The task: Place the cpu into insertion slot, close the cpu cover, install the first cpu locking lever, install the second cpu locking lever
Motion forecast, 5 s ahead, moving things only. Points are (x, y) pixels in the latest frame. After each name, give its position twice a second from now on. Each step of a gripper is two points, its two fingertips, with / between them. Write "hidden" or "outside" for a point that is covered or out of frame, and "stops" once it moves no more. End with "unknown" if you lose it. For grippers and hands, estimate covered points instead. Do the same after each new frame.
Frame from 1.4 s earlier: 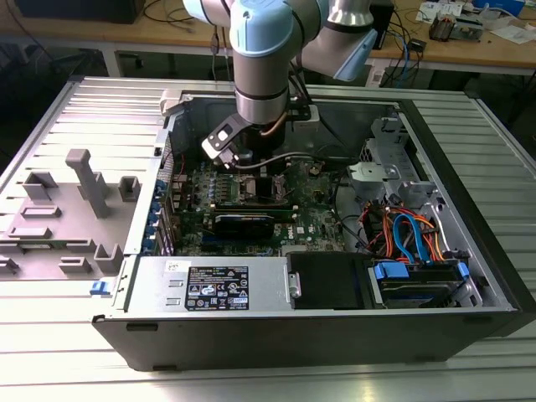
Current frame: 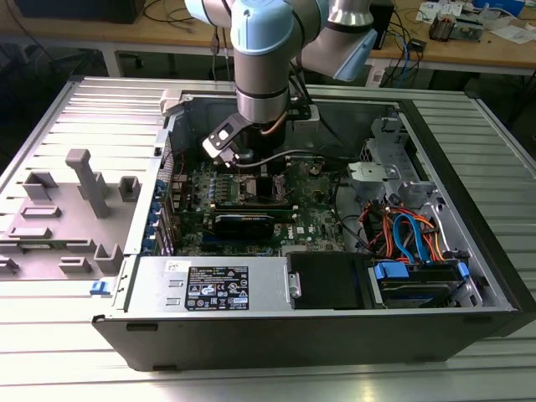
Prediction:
gripper: (264, 200)/(263, 179) (264, 200)/(263, 179) (264, 200)/(263, 178) (264, 199)/(263, 180) (264, 199)/(263, 180) (264, 200)/(263, 179) (264, 200)/(263, 179) (264, 197)/(263, 176) (264, 194)/(263, 173) (263, 188)/(263, 177) (263, 183)/(263, 182)

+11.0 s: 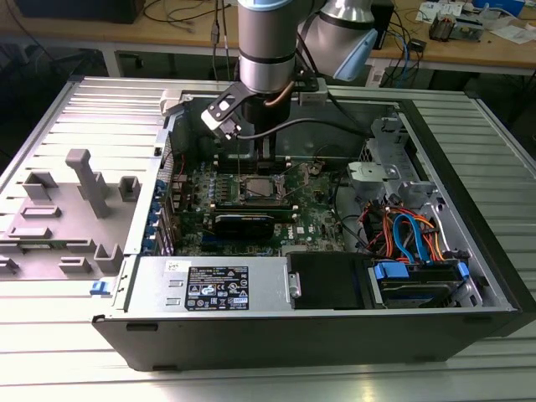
gripper: (264, 174)/(264, 173) (264, 173)/(264, 173) (265, 173)/(265, 173) (267, 173)/(267, 173) (268, 172)/(268, 172) (274, 172)/(274, 172) stops

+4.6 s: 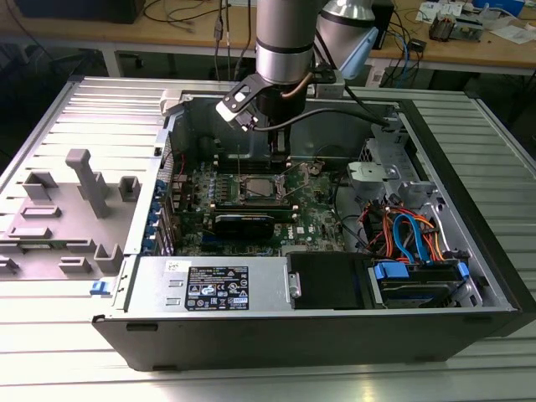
gripper: (276, 168)/(276, 168) (275, 168)/(275, 168) (275, 168)/(275, 168) (275, 166)/(275, 166) (276, 164)/(276, 164) (276, 163)/(276, 163) (276, 161)/(276, 161) (276, 158)/(276, 157) (276, 158)/(276, 157) (290, 158)/(290, 158) (290, 158)/(290, 158)

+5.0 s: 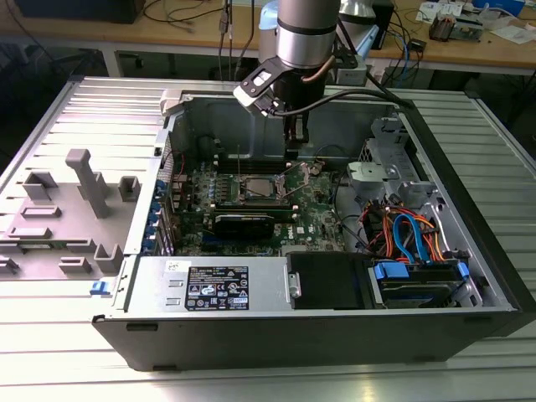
gripper: (290, 158)/(290, 158) (290, 158)/(290, 158) (292, 159)/(292, 159) (293, 159)/(293, 159) (293, 159)/(293, 159) (293, 159)/(293, 159) (295, 160)/(295, 159) (296, 160)/(296, 160) (297, 160)/(297, 160) stops

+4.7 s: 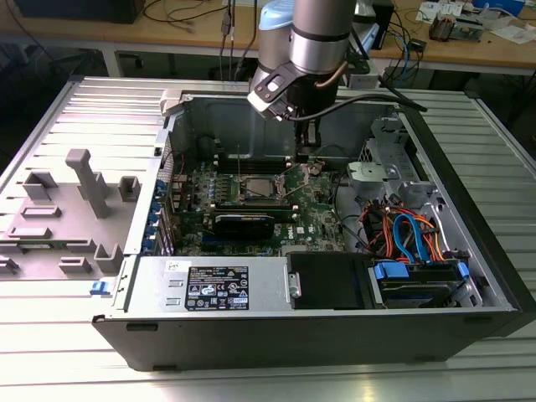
gripper: (300, 161)/(300, 161) (302, 162)/(301, 162) (302, 162)/(302, 162) (302, 162)/(302, 162) (303, 162)/(303, 162) (308, 163)/(308, 163) (315, 165)/(315, 165) (318, 168)/(318, 168) stops

